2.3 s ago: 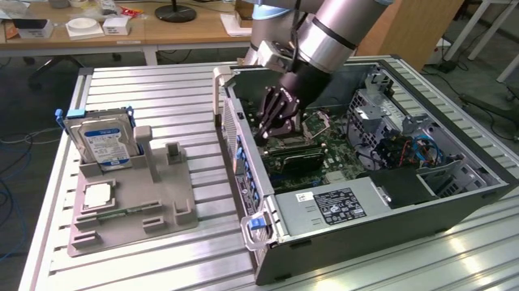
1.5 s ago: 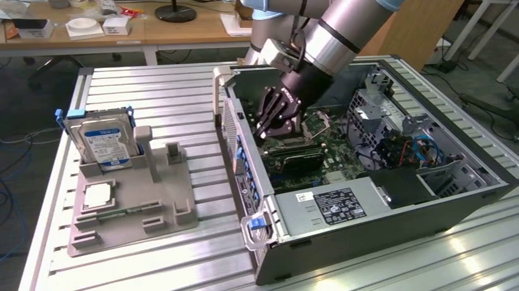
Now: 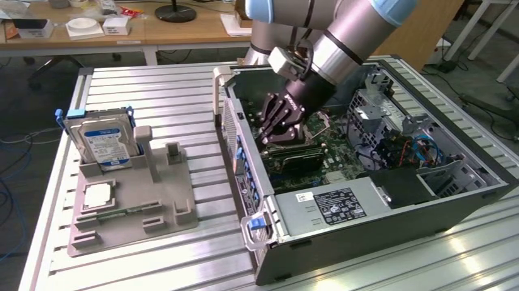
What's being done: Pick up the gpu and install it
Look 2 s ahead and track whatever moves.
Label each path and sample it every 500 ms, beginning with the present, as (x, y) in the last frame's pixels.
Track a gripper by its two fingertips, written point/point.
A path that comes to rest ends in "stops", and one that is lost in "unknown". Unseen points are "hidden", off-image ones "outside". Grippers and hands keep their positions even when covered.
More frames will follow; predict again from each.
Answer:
gripper: (256, 152)/(256, 152) (262, 150)/(262, 150) (263, 151)/(263, 151) (268, 153)/(268, 153) (274, 154)/(274, 154)

